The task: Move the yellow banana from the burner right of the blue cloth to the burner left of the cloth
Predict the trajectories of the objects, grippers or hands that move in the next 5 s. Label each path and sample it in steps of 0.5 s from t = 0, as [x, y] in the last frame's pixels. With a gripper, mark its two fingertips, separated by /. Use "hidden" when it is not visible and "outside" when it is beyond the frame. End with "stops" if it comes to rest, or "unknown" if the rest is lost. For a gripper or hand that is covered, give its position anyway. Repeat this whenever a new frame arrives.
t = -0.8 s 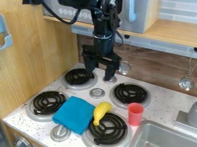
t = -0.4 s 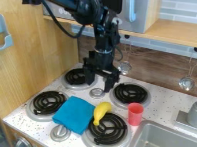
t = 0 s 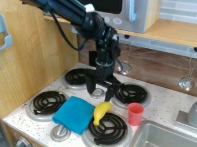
yellow banana: [101, 112] [101, 112] [101, 112] [102, 111] [98, 108] [85, 98] [75, 92] [70, 90] [67, 87] [59, 88] [59, 90]
black robot gripper: [91, 94]/[106, 102] [92, 103]/[109, 109] [94, 110]/[110, 116] [96, 110]/[109, 115] [94, 106]/[105, 111] [80, 96]/[92, 101] [70, 90]/[81, 94] [66, 89]/[77, 93] [64, 85]/[74, 90] [56, 86]/[66, 92] [58, 85]/[70, 92]

